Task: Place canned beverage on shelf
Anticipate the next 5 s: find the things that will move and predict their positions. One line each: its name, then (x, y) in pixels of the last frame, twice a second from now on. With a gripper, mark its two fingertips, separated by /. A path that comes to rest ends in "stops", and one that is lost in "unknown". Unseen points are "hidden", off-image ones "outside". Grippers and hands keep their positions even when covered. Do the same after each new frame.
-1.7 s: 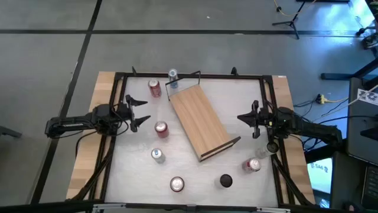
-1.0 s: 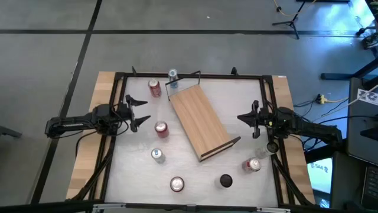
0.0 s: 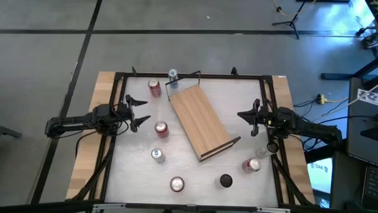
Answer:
robot's right gripper: (237, 114)/(237, 114) (237, 116)/(237, 116) (240, 117)/(239, 113) (249, 117)/(244, 107) (257, 112)/(253, 102) (247, 120)/(248, 111) (252, 131)/(256, 121) (261, 144)/(268, 134) (268, 150)/(277, 142) stops

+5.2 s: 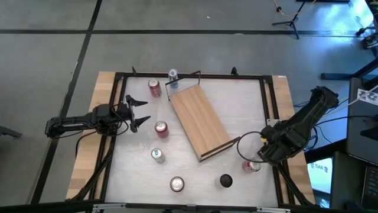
clear jar with black lid: (267, 150) hidden hidden hidden (266, 150) (264, 146) (259, 138) (252, 128) (243, 119) (235, 114) (227, 112)
robot's right gripper: (265, 151)/(275, 144) (264, 153)/(274, 145) (264, 154)/(272, 147) (264, 154)/(272, 147) (265, 153)/(273, 146) (265, 147)/(272, 141) (259, 138)/(266, 131) (254, 129)/(260, 122) (246, 119)/(252, 113) (238, 107)/(244, 99) (230, 111)/(234, 102)

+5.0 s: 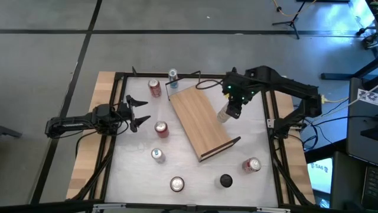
clear jar with black lid: (227, 112) (226, 126) (225, 133) stops
robot's left gripper: (149, 103)/(151, 116) (149, 103)/(151, 116) (149, 103)/(151, 116) (149, 103)/(151, 116) (149, 103)/(151, 116) (149, 103)/(151, 116) (149, 103)/(151, 116) (149, 103)/(151, 116) (149, 103)/(151, 116) (144, 96)/(147, 108) (147, 85)/(153, 98)
robot's right gripper: (230, 111)/(234, 102) (230, 127)/(234, 117) (228, 133)/(231, 123) (228, 134)/(231, 124) (226, 135)/(229, 125) (225, 135)/(228, 124) (225, 138)/(229, 124) (226, 139)/(229, 125) (225, 137)/(229, 123) (224, 129)/(227, 113) (223, 116)/(226, 99)

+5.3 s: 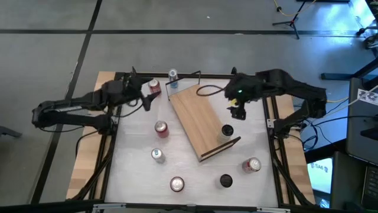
robot's left gripper: (154, 78)/(162, 90) (159, 65)/(165, 78) (157, 62)/(162, 73) (152, 70)/(157, 81) (154, 75)/(158, 85) (153, 76)/(157, 87) (152, 77)/(156, 88) (155, 80)/(158, 90) (154, 81)/(158, 89) (150, 80)/(157, 85) (147, 82)/(156, 84)
robot's right gripper: (228, 108)/(230, 92) (230, 105)/(233, 88) (231, 110)/(235, 94) (226, 115)/(230, 101) stops

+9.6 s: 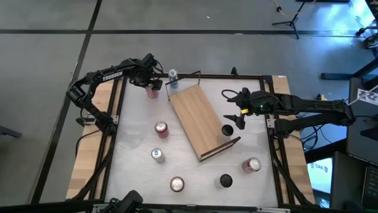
robot's left gripper: (147, 87)/(157, 89) (146, 86)/(157, 89) (146, 86)/(158, 89) (149, 82)/(159, 88) (148, 74)/(155, 85) (149, 75)/(153, 88) (151, 77)/(153, 91) (150, 75)/(150, 89) (151, 79)/(151, 92) stops

